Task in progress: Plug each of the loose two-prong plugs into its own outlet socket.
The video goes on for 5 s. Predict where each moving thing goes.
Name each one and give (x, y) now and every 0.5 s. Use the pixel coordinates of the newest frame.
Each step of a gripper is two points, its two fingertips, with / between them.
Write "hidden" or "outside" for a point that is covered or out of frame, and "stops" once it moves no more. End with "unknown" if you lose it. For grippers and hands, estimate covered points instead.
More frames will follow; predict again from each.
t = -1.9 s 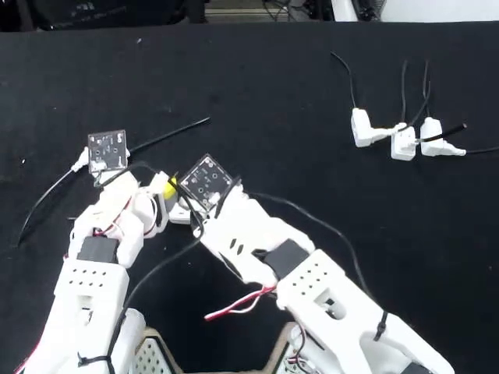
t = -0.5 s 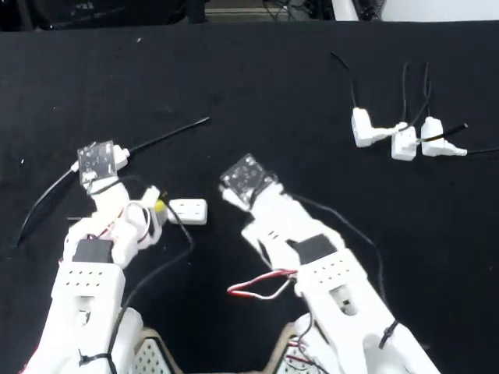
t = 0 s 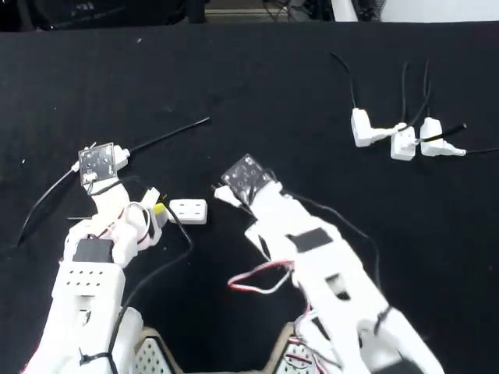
right gripper: (215, 194)/(220, 188) (218, 206)/(224, 199) (223, 183)/(229, 176) (219, 177)/(226, 171) (260, 168)/(265, 162) (248, 199)/(253, 191) (240, 217)/(247, 210) (240, 218)/(247, 211) (239, 218)/(246, 211) (235, 215)/(242, 208) (234, 214)/(241, 207)

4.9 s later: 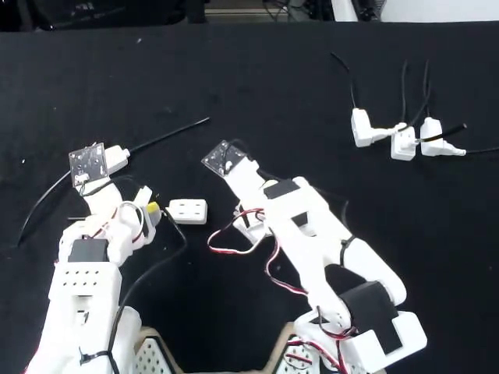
left gripper: (143, 189)/(150, 192) (144, 190)/(150, 193) (144, 190)/(150, 193) (153, 187)/(159, 190) (165, 182)/(172, 185) (165, 183)/(172, 186) (166, 186)/(172, 189) (159, 187)/(166, 190) (148, 186)/(154, 189) (137, 186)/(143, 189) (138, 193)/(144, 196)
right gripper: (235, 214)/(242, 207) (233, 214)/(240, 207) (228, 211)/(235, 204) (210, 206)/(216, 199) (188, 205)/(195, 198) (184, 206)/(191, 199) (184, 208)/(193, 200) (187, 211)/(196, 201) (190, 214)/(200, 203) (193, 217)/(204, 205) (195, 214)/(205, 202)

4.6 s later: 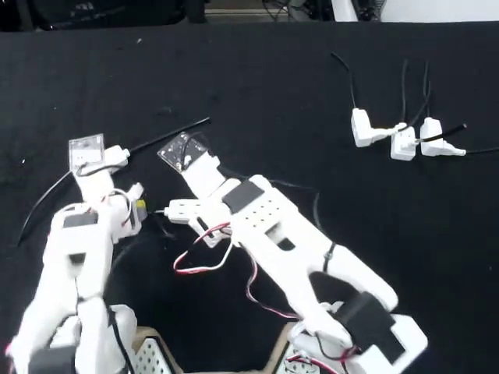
left gripper: (135, 185)/(141, 189) (139, 195)/(145, 198) (143, 205)/(149, 208) (146, 213)/(152, 216) stops
right gripper: (194, 217)/(204, 205) (195, 213)/(205, 202) (196, 208)/(207, 199) (198, 203)/(208, 195) (209, 201)/(218, 195) (234, 220)/(241, 213) (235, 226)/(242, 219) (235, 224)/(242, 217) stops

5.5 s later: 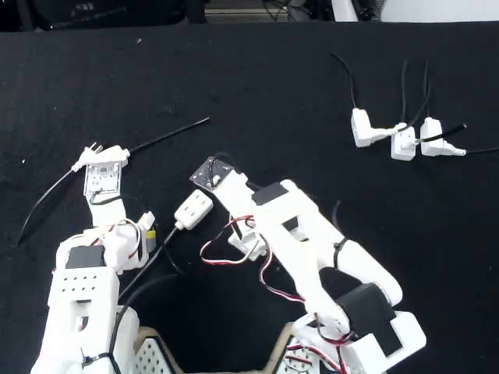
left gripper: (146, 213)/(152, 217) (146, 213)/(152, 217) (146, 213)/(152, 217) (145, 210)/(151, 213) (139, 191)/(146, 194) (152, 186)/(159, 189) (158, 188)/(164, 191) (158, 189)/(165, 192) stops
right gripper: (230, 224)/(237, 217) (230, 224)/(237, 217) (230, 225)/(237, 218) (227, 224)/(234, 216) (211, 215)/(219, 207) (183, 207)/(190, 199) (172, 211)/(180, 203) (175, 210)/(182, 203) (175, 211)/(182, 203) (176, 214)/(184, 206) (174, 218)/(182, 210)

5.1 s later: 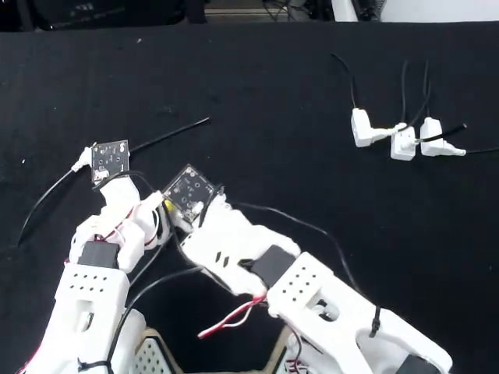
left gripper: (156, 192)/(162, 196) (156, 197)/(162, 200) (156, 197)/(162, 200) (147, 202)/(153, 205) (138, 206)/(145, 209) (129, 210)/(136, 213) (129, 212)/(136, 215) (130, 213)/(137, 217) (130, 213)/(137, 217) (124, 213)/(131, 216) (123, 213)/(130, 216)
right gripper: (173, 219)/(181, 211) (173, 223)/(182, 214) (173, 223)/(182, 214) (181, 215)/(192, 207) (188, 207)/(202, 200) (196, 199)/(212, 192) (197, 199)/(214, 192) (197, 200)/(215, 194) (196, 202)/(214, 196) (192, 201)/(209, 194) (191, 200)/(208, 193)

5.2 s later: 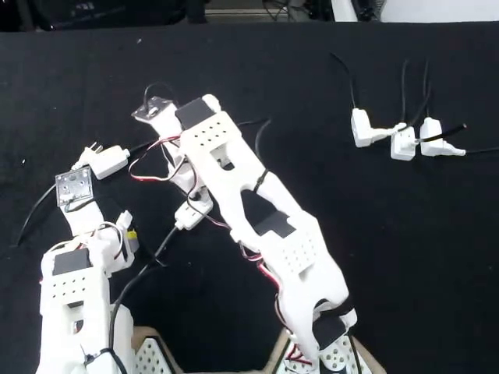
left gripper: (123, 213)/(130, 216) (119, 213)/(126, 216) (118, 213)/(125, 216) (114, 213)/(121, 216) (111, 213)/(119, 216) (111, 213)/(119, 216) (111, 213)/(119, 216) (111, 213)/(119, 216) (111, 213)/(118, 216) (97, 209)/(104, 212) (76, 206)/(84, 207)
right gripper: (190, 200)/(207, 193) (191, 201)/(208, 194) (191, 205)/(209, 198) (190, 207)/(207, 200) (189, 210)/(207, 203) (191, 206)/(208, 199) (191, 208)/(208, 201) (190, 209)/(208, 202) (190, 211)/(208, 204) (190, 215)/(206, 205) (188, 218)/(200, 205)

